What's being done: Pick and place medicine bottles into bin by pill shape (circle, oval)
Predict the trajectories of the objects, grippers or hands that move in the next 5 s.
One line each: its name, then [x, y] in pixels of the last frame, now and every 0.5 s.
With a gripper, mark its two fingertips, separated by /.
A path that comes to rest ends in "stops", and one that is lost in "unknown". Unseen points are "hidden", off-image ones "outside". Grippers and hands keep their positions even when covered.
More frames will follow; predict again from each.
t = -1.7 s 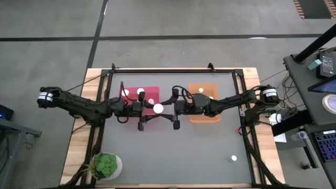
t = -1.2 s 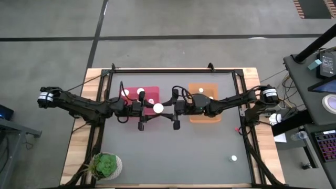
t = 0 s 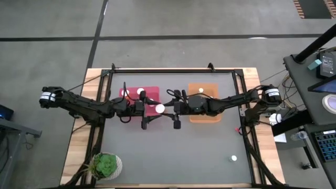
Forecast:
amber pill bottle with white cap: [160, 110] [160, 109] [156, 107] [143, 102] [138, 101] [133, 100] stops
robot's left gripper: [161, 104]/[162, 115] [161, 105]/[162, 113] [158, 102]/[159, 109] [140, 97]/[143, 103] [129, 96]/[133, 101] [128, 95]/[132, 100] [127, 97]/[131, 102] [127, 97]/[132, 100] [128, 95]/[133, 98] stops
robot's right gripper: [161, 112]/[161, 105] [161, 112]/[161, 105] [164, 112]/[165, 101] stops

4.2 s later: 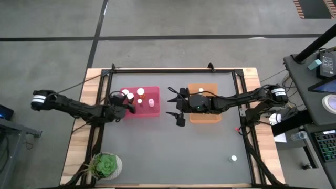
robot's left gripper: [128, 95]/[133, 97] [128, 95]/[134, 98] [130, 93]/[136, 97] [136, 89]/[142, 95] [146, 89]/[149, 99] stops
robot's right gripper: [166, 111]/[167, 101] [166, 111]/[167, 101] [167, 111]/[168, 101] [183, 124]/[184, 115] [208, 159]/[213, 153] [232, 164]/[239, 158] [232, 163]/[239, 158] [229, 167]/[237, 161] [232, 166]/[236, 162] [232, 165]/[235, 163] [218, 161]/[221, 158]

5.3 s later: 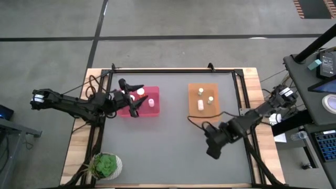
robot's left gripper: [144, 86]/[148, 95] [144, 86]/[148, 95] [154, 87]/[158, 97] [153, 86]/[158, 95] [153, 86]/[157, 96] [152, 85]/[156, 95] [152, 85]/[156, 95] [152, 85]/[156, 95] [152, 85]/[156, 95] [152, 86]/[156, 95] [148, 94]/[150, 104]
robot's right gripper: [212, 150]/[214, 146] [200, 119]/[201, 116] [206, 91]/[209, 88] [208, 85]/[210, 82] [207, 87]/[208, 84] [206, 89]/[207, 86] [206, 90]/[207, 88] [206, 90]/[207, 87] [206, 92]/[208, 88] [206, 91]/[209, 86] [201, 87]/[204, 81]

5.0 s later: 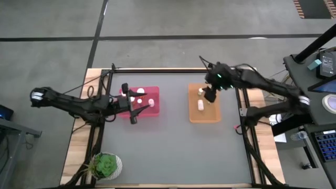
robot's left gripper: [148, 94]/[150, 104] [134, 95]/[136, 105] [124, 95]/[125, 104] [129, 102]/[129, 106] [132, 108]/[132, 109] stops
robot's right gripper: [201, 87]/[204, 81] [208, 99]/[209, 91] [218, 100]/[220, 92] [218, 106]/[220, 98] [217, 109]/[217, 101] stops

